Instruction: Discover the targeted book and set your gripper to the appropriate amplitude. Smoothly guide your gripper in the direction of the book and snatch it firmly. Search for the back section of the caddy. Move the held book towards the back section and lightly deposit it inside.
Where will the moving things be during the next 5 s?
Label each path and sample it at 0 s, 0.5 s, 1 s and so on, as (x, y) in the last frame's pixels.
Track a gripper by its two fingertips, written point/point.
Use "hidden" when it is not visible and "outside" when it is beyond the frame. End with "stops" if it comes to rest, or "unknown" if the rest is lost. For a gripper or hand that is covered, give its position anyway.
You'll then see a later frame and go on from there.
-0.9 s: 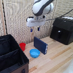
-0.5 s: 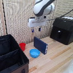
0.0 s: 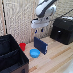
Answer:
dark blue book: (40, 45) (40, 45) (41, 45) (41, 44) (41, 43) (41, 41) (41, 35) (42, 30) (43, 25) (43, 20) (39, 19)
gripper: (42, 31)/(37, 32) (41, 35)/(36, 36) (42, 39)/(37, 41) (42, 42)/(37, 43) (40, 42)/(39, 43) (40, 38)/(39, 38) (41, 31)/(40, 31) (43, 26)/(42, 26) (45, 22)/(44, 22) (47, 18)/(45, 18) (44, 15)/(43, 15)

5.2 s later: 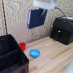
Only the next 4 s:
dark blue book: (37, 19) (28, 23) (19, 26) (12, 25) (4, 25) (1, 32) (0, 39) (2, 48) (2, 53)
gripper: (41, 17)/(39, 16) (32, 21)/(30, 21) (24, 23)/(22, 22) (17, 21)/(16, 21) (9, 21)/(7, 20) (1, 28)/outside (2, 36)/(0, 36) (5, 39)/(3, 39) (10, 35)/(6, 34)

